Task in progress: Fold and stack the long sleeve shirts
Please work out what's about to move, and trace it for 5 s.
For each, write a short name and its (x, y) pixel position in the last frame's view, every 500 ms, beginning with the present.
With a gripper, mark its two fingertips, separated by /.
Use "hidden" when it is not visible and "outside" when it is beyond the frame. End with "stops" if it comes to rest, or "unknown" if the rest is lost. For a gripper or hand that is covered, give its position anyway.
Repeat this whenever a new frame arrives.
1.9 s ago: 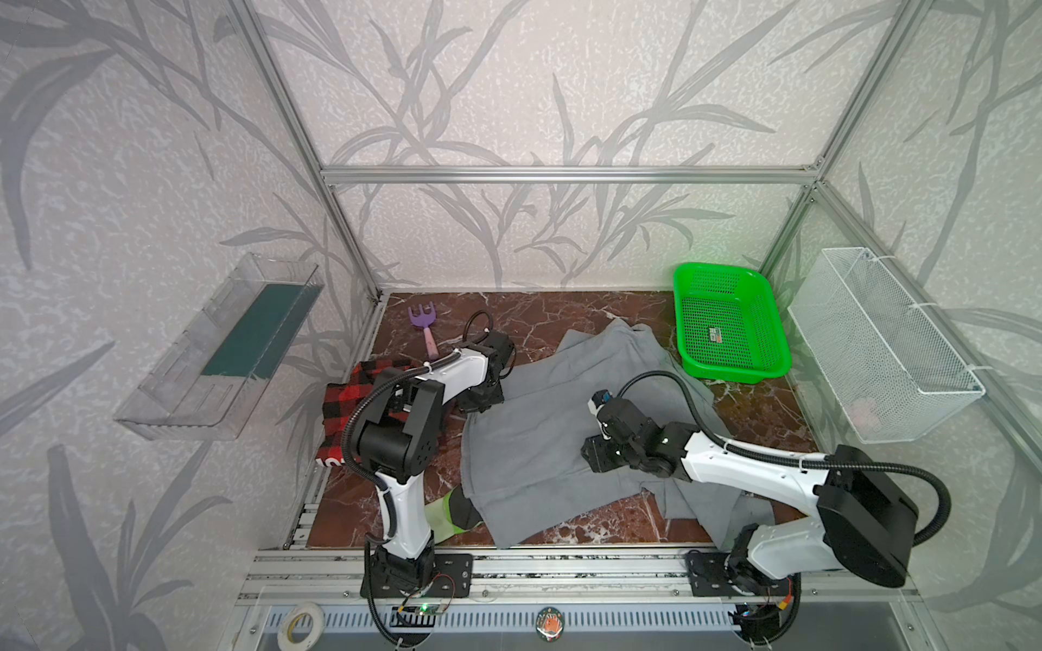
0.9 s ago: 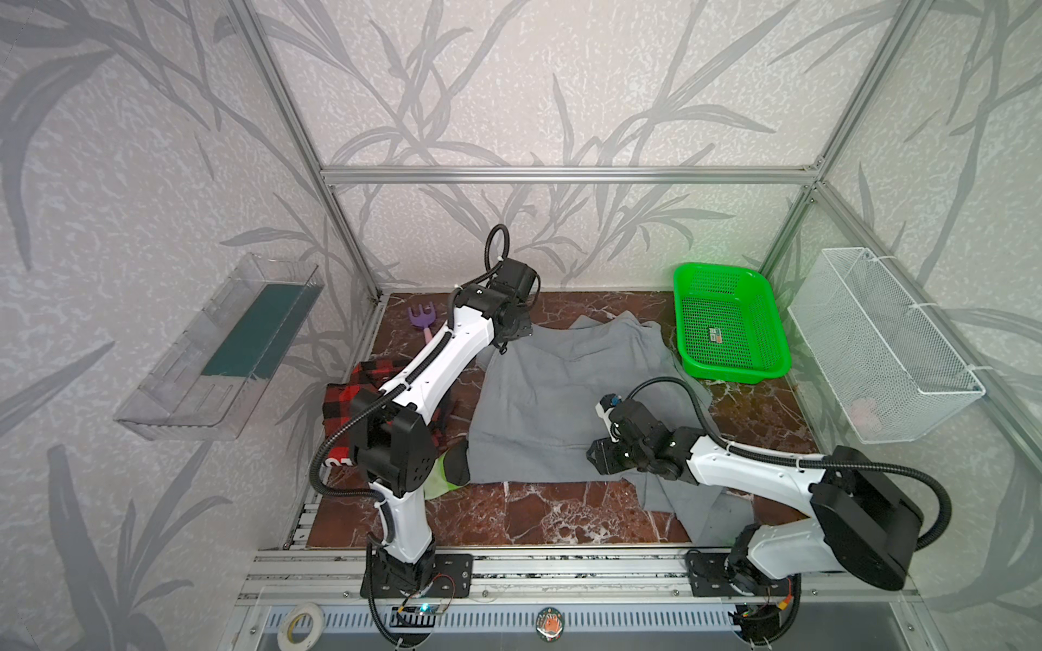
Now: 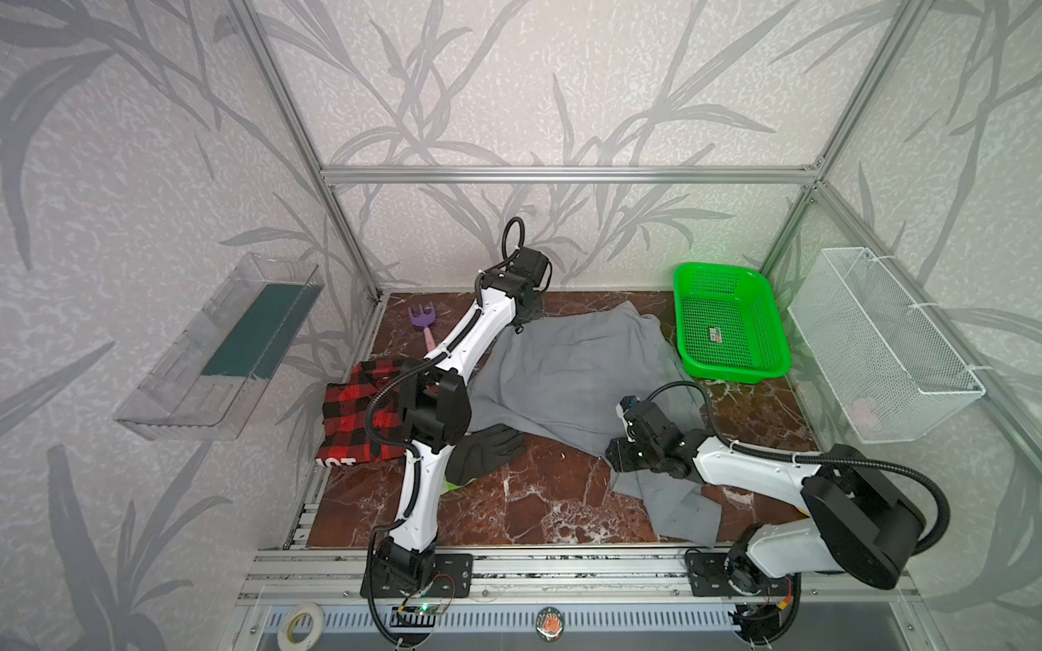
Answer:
black and green glove: (474, 459) (475, 465) (466, 483) stops
robot's left gripper: (525, 312)/(525, 312) (503, 379)/(503, 379) (494, 411)/(494, 411) (518, 333)/(518, 333) (506, 306)/(506, 306) (498, 308)/(513, 304) (464, 363)/(494, 352) (458, 419)/(486, 408) (461, 429)/(482, 420) (456, 433)/(476, 426) (469, 426)/(471, 425)
robot's right gripper: (608, 454)/(626, 451) (618, 454)/(637, 453) (624, 460)/(643, 459) (630, 430)/(650, 431) (637, 418)/(657, 421) (633, 394)/(651, 400) (633, 375)/(651, 382) (637, 355)/(656, 361) (643, 405)/(663, 408) (652, 421)/(673, 424) (653, 470)/(679, 473)

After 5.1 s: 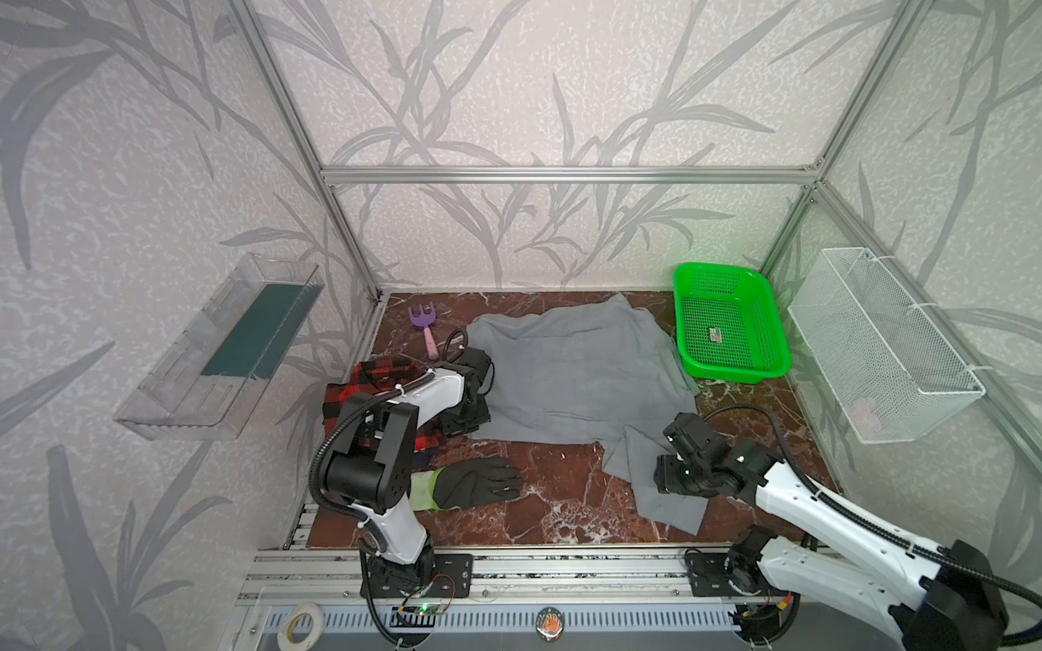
robot's right gripper: (656, 477)/(682, 480) (651, 508)/(677, 508) (656, 508)/(679, 507) (651, 501)/(656, 500) (650, 466)/(652, 466) (658, 498)/(691, 492) (663, 516)/(693, 511) (663, 519)/(673, 518) (638, 510)/(640, 510) (664, 439)/(665, 439) (720, 418)/(721, 418)

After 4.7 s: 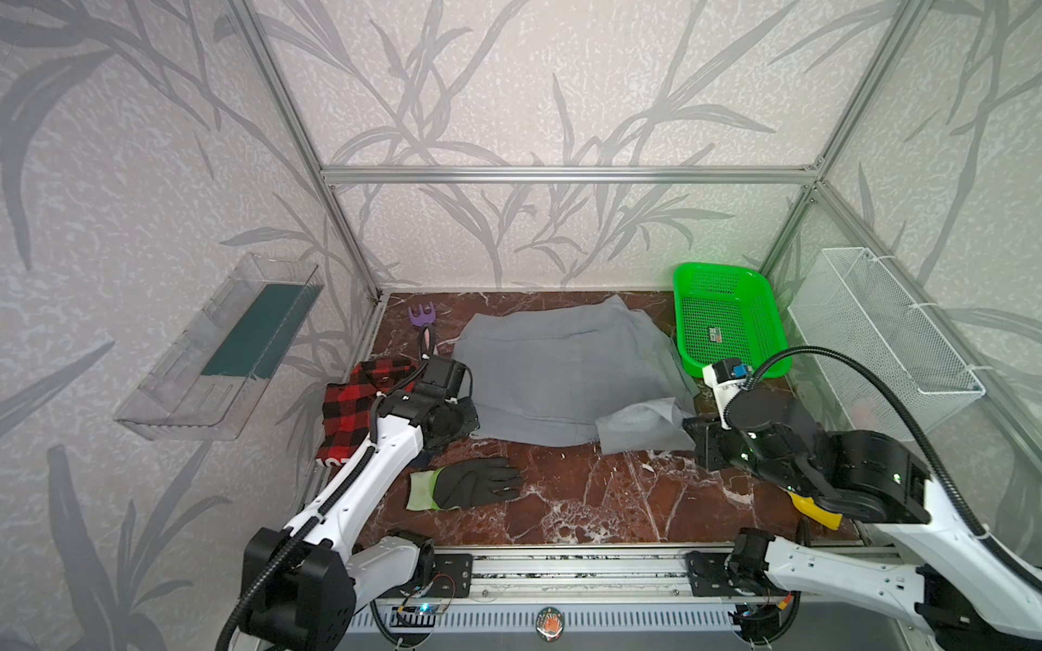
robot's left gripper: (467, 423)/(467, 423) (465, 449)/(465, 449) (462, 446)/(462, 446) (464, 434)/(464, 434) (463, 415)/(463, 415) (460, 410)/(460, 410) (448, 406)/(468, 395) (454, 398)/(479, 383) (475, 409)/(501, 395) (485, 409)/(511, 396) (487, 410)/(513, 398)
robot's right gripper: (685, 422)/(686, 422) (758, 412)/(759, 411) (729, 372)/(730, 372) (701, 287)/(703, 287) (675, 263)/(677, 263) (659, 256)/(660, 256) (650, 256)/(651, 256) (642, 267)/(652, 267) (647, 290)/(663, 292) (662, 302)/(677, 306) (672, 318)/(686, 322)

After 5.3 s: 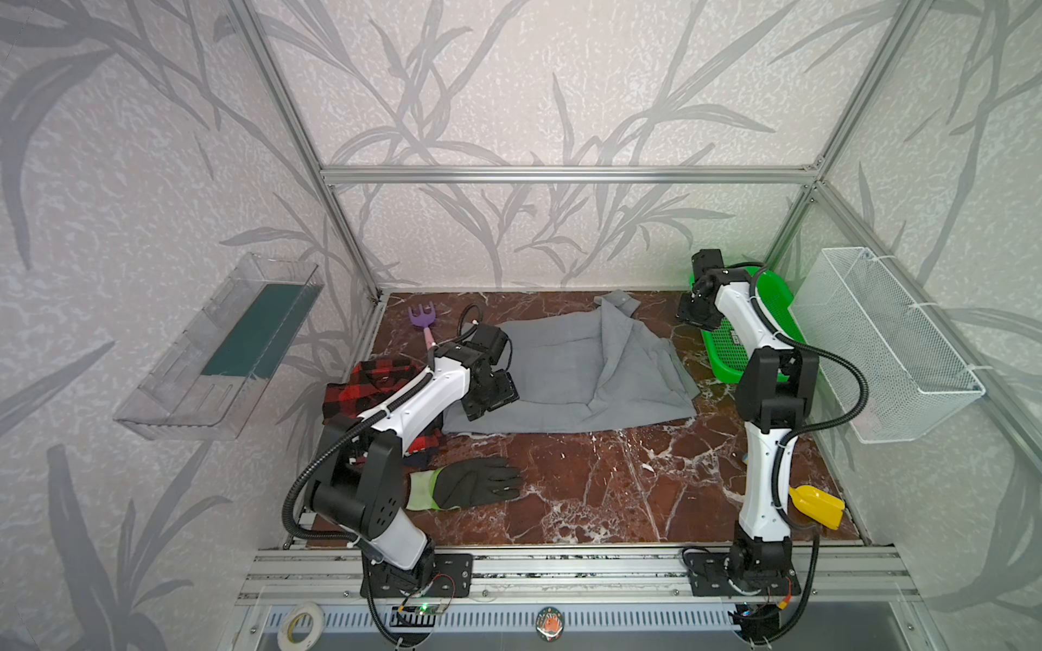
robot's left gripper: (488, 409)/(514, 397) (489, 415)/(516, 404) (491, 416)/(517, 405) (498, 412)/(524, 402) (498, 392)/(534, 382) stops
robot's right gripper: (679, 319)/(697, 325) (653, 364)/(670, 368) (661, 400)/(678, 406) (688, 431)/(706, 439) (659, 353)/(683, 365) (646, 355)/(662, 367) (635, 344)/(640, 349) (591, 333)/(600, 336) (597, 341)/(618, 344) (618, 329)/(631, 339) (618, 328)/(621, 330)

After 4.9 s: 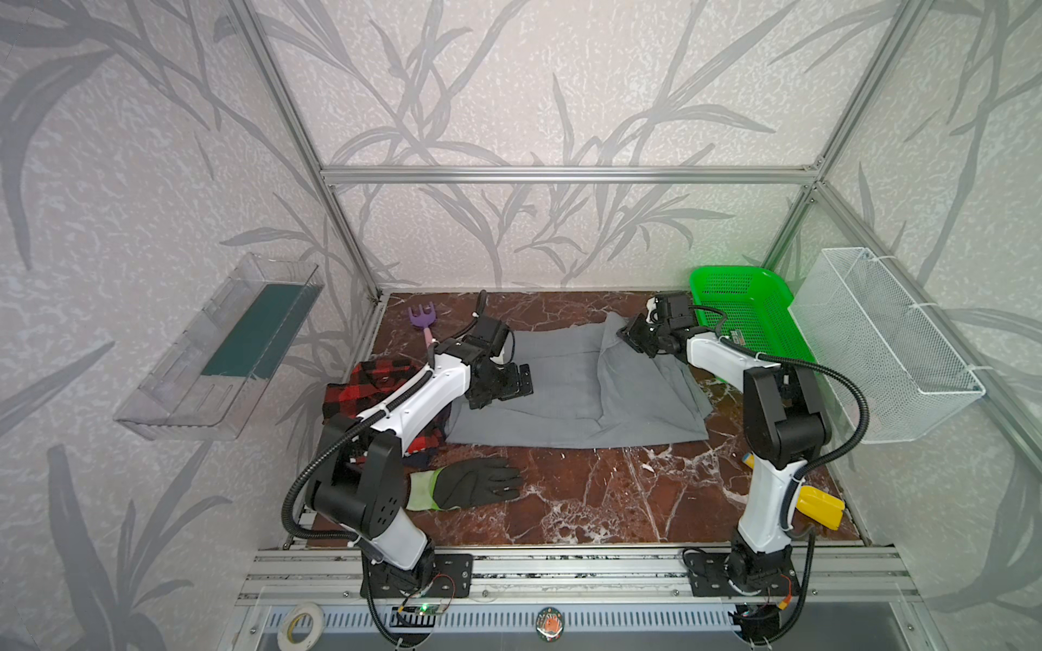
robot's right gripper: (617, 331)/(621, 335) (598, 333)/(604, 334) (591, 351)/(605, 352) (632, 339)/(643, 348) (631, 330)/(636, 338) (641, 334)/(647, 343) (644, 321)/(648, 331) (642, 321)/(645, 331) (638, 324)/(642, 334) (630, 324)/(634, 334) (630, 331)/(634, 341)

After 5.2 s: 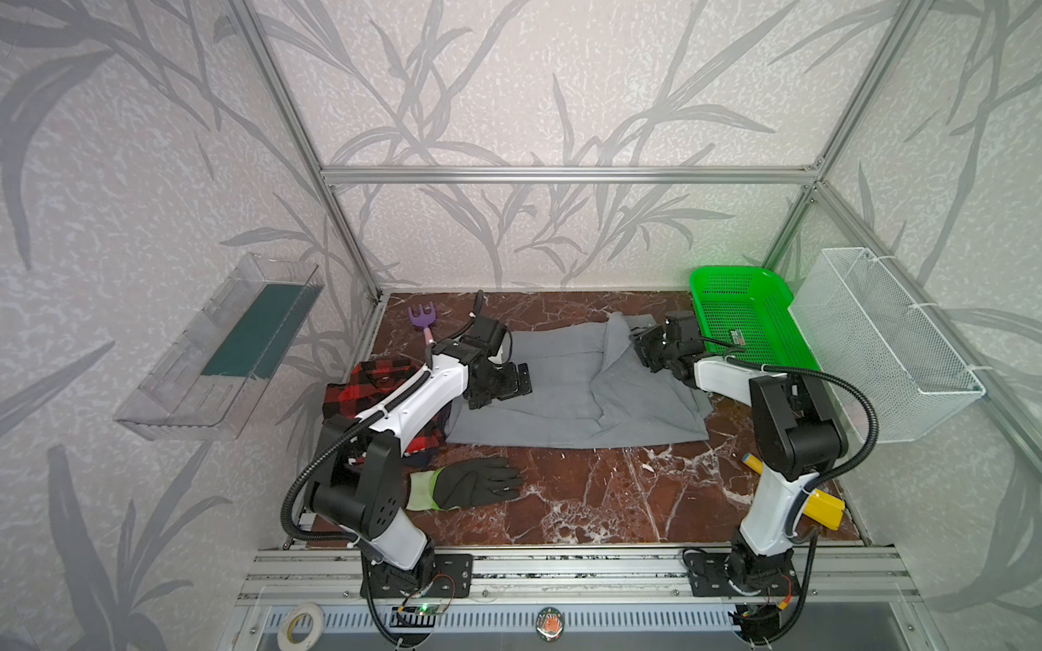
robot's left gripper: (496, 397)/(532, 387) (495, 396)/(531, 386) (495, 395)/(531, 385) (496, 394)/(532, 384) (508, 393)/(545, 390) (578, 382)/(613, 398) (582, 385)/(610, 399) (585, 383)/(614, 396) (590, 381)/(619, 393) (587, 385)/(612, 396) (585, 395)/(609, 405)
robot's right gripper: (631, 335)/(635, 345) (627, 322)/(628, 323) (621, 315)/(622, 315) (588, 363)/(599, 361) (614, 381)/(637, 379) (669, 376)/(692, 382) (684, 379)/(707, 385) stops

